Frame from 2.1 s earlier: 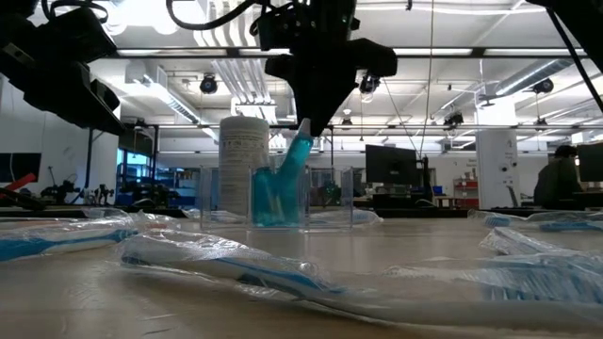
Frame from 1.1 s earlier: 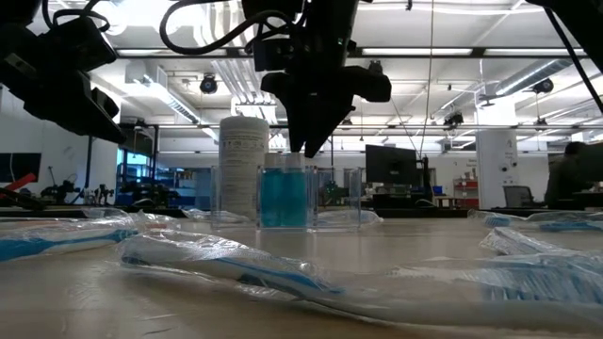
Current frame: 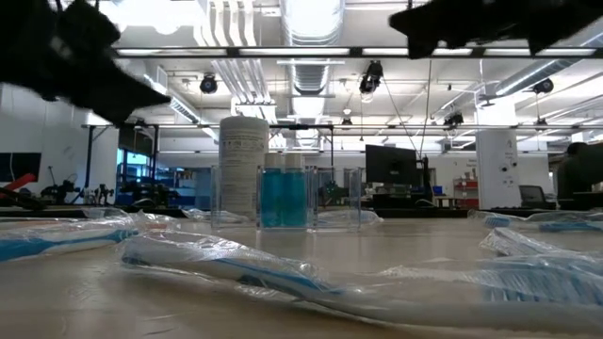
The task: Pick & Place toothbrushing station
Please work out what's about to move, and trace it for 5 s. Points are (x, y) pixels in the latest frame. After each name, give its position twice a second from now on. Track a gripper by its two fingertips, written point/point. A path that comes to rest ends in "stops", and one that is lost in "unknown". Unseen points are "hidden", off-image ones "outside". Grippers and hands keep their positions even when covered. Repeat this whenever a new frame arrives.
robot's left gripper: (168, 91)/(168, 91) (181, 26)/(181, 26) (151, 41)/(150, 41) (150, 118)/(150, 118) (158, 151)/(158, 151) (178, 178)/(178, 178) (201, 183)/(201, 183) (224, 196)/(224, 196) (225, 205)/(225, 205) (197, 179)/(197, 179) (201, 151)/(201, 151)
robot's right gripper: (389, 22)/(389, 22) (436, 31)/(436, 31) (440, 55)/(440, 55) (429, 96)/(429, 96) (408, 147)/(408, 147) (377, 185)/(377, 185) (360, 190)/(360, 190) (360, 189)/(360, 189) (361, 189)/(361, 189) (366, 195)/(366, 195) (369, 185)/(369, 185)

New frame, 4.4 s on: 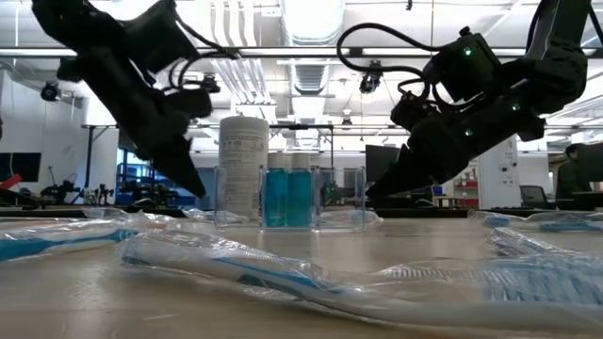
wrapped blue toothbrush: (215, 217) (215, 217) (215, 217) (215, 217) (209, 217) (203, 218) (188, 189) (203, 130) (232, 82) (264, 61) (266, 62)
robot's left gripper: (205, 188)/(205, 188) (202, 143)/(202, 143) (213, 186)/(208, 190) (214, 209)/(206, 215) (217, 218)/(209, 221) (211, 220)/(210, 220) (208, 185)/(208, 185) (211, 115)/(211, 115) (227, 62)/(227, 62) (261, 51)/(261, 51) (263, 48)/(263, 48)
robot's right gripper: (366, 196)/(366, 196) (366, 182)/(366, 182) (372, 189)/(372, 189) (372, 189)/(372, 189) (372, 189)/(372, 189) (372, 189)/(372, 189) (372, 189)/(372, 189) (355, 154)/(355, 154) (367, 50)/(366, 55) (339, 14)/(336, 39) (281, 56)/(284, 86)

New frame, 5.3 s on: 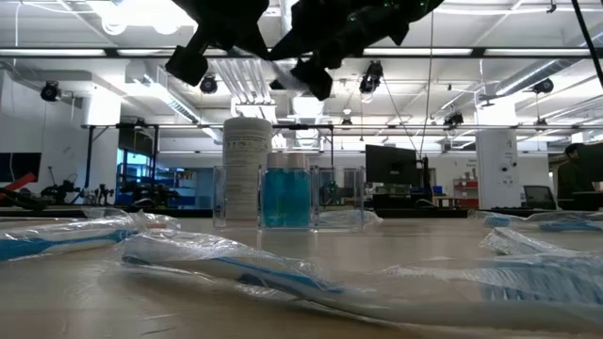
wrapped blue toothbrush: (268, 63) (272, 65) (275, 68) (316, 49) (325, 88) (334, 127) (339, 152) (340, 167) (340, 173) stops
robot's left gripper: (263, 49)/(263, 49) (266, 49)/(266, 49) (263, 42)/(261, 45) (239, 8)/(238, 13) outside (221, 25)/(221, 24) (219, 14)/(219, 13) (219, 15)/(219, 13) (210, 16)/(210, 15) (181, 116)/(181, 116) (153, 171)/(153, 170)
robot's right gripper: (268, 57)/(270, 84) (269, 67)/(269, 73) (273, 76)/(273, 77) (312, 56)/(312, 56) (348, 89)/(348, 90) (338, 138)/(339, 139) (339, 159)/(339, 159) (341, 161)/(343, 166) (340, 146)/(343, 154) (384, 65)/(379, 77) (421, 84)/(412, 95)

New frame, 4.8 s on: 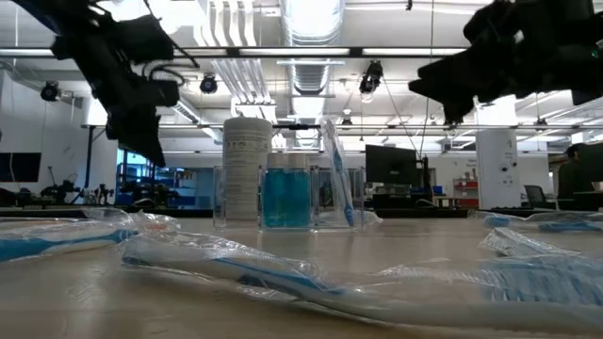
wrapped blue toothbrush: (130, 218) (130, 218) (130, 218) (130, 218) (135, 209) (148, 185) (181, 130) (222, 74) (247, 56) (259, 51) (264, 52)
robot's left gripper: (164, 162)/(164, 162) (172, 174)/(167, 175) (155, 197)/(144, 198) (142, 214)/(126, 220) (132, 219)/(129, 220) (141, 196)/(140, 197) (175, 129)/(175, 130) (220, 61)/(220, 61) (247, 47)/(247, 47) (253, 40)/(253, 40) (257, 40)/(257, 40)
robot's right gripper: (416, 74)/(408, 86) (421, 85)/(412, 96) (426, 97)/(417, 106) (425, 94)/(416, 103) (423, 95)/(415, 104) (423, 96)/(415, 104) (421, 80)/(414, 93) (380, 17)/(373, 37) (316, 36)/(318, 58) (268, 54)/(274, 75) (263, 54)/(265, 65)

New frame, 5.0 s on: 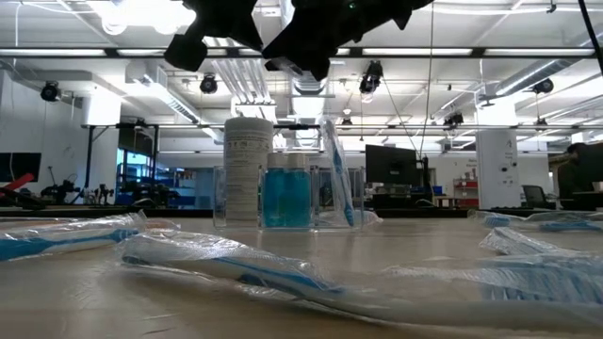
wrapped blue toothbrush: (264, 52) (269, 56) (281, 44) (341, 17) (333, 17) (324, 17) (321, 14) (305, 7) (252, 28) (235, 93) (249, 136)
robot's left gripper: (257, 40)/(257, 40) (259, 38)/(259, 39) outside/(240, 2) outside (262, 9)/(262, 2) outside outside outside (257, 11)/(257, 8) (247, 80)/(247, 79) (263, 127)/(263, 126)
robot's right gripper: (263, 54)/(265, 65) (265, 61)/(265, 62) (284, 57)/(284, 58) (336, 26)/(335, 26) (339, 26)/(338, 27) (314, 31)/(314, 32) (314, 26)/(314, 27) (314, 28)/(313, 36) (352, 18)/(343, 32) (384, 44)/(372, 55) (385, 43)/(374, 54)

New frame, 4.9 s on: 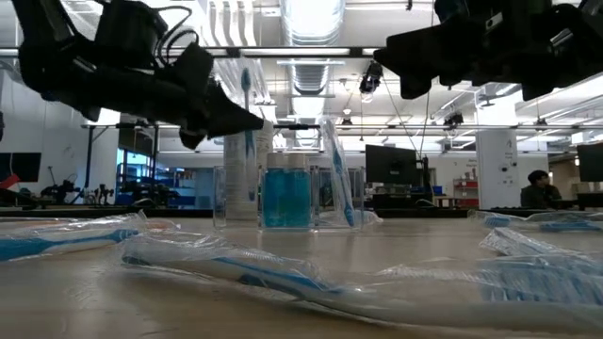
wrapped blue toothbrush: (249, 132) (250, 154) (239, 156) (223, 161) stops
wrapped blue toothbrush: (548, 222) (548, 222) (548, 222) (548, 222) (548, 222) (548, 222) (548, 222) (547, 223) (529, 212) (443, 153) (358, 95)
robot's left gripper: (261, 119)/(262, 118) (264, 140)/(266, 138) (260, 135)/(265, 124) (237, 78)/(239, 66) (184, 51)/(182, 44) (174, 60)/(174, 59) (173, 37)/(172, 37) (173, 39)/(172, 39) (172, 46)/(172, 45) (172, 47)/(171, 46) (172, 55)/(171, 54)
robot's right gripper: (385, 43)/(374, 54) (385, 44)/(374, 55) (385, 45)/(374, 56) (385, 46)/(374, 56) (406, 108)/(398, 116) (516, 167)/(508, 169) (546, 222)/(538, 218) (556, 239)/(550, 235) (537, 235)/(537, 235) (398, 74)/(398, 75) (330, 21)/(329, 22)

